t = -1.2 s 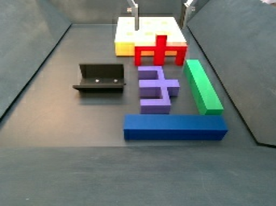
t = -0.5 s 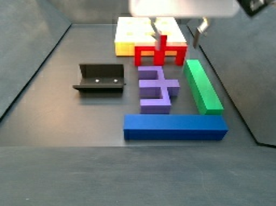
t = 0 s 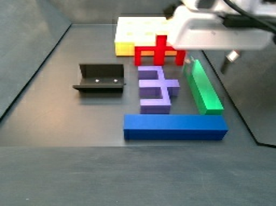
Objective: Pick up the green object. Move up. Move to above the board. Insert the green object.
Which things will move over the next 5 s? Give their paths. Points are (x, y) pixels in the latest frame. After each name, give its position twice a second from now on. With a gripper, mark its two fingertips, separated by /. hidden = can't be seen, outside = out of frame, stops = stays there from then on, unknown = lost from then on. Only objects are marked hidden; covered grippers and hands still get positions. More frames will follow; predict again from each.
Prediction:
green bar: (203, 88) (203, 88) (207, 88) (208, 88) (209, 89) (215, 79) (223, 63) (249, 24) hidden hidden hidden
gripper: (188, 71)/(220, 71) (185, 81)/(216, 81) (194, 84)/(213, 83) (198, 83)/(212, 83) (199, 84)/(213, 84) (201, 85)/(215, 84) (207, 69)/(222, 69) (229, 8)/(248, 9) outside outside outside

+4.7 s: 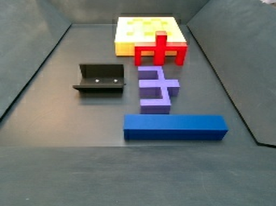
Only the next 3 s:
green bar: hidden hidden hidden (157, 5) (157, 9) (159, 17) (160, 23)
gripper: outside outside outside outside (148, 5)/(159, 5) (151, 17)/(162, 17) (153, 22)/(163, 22)

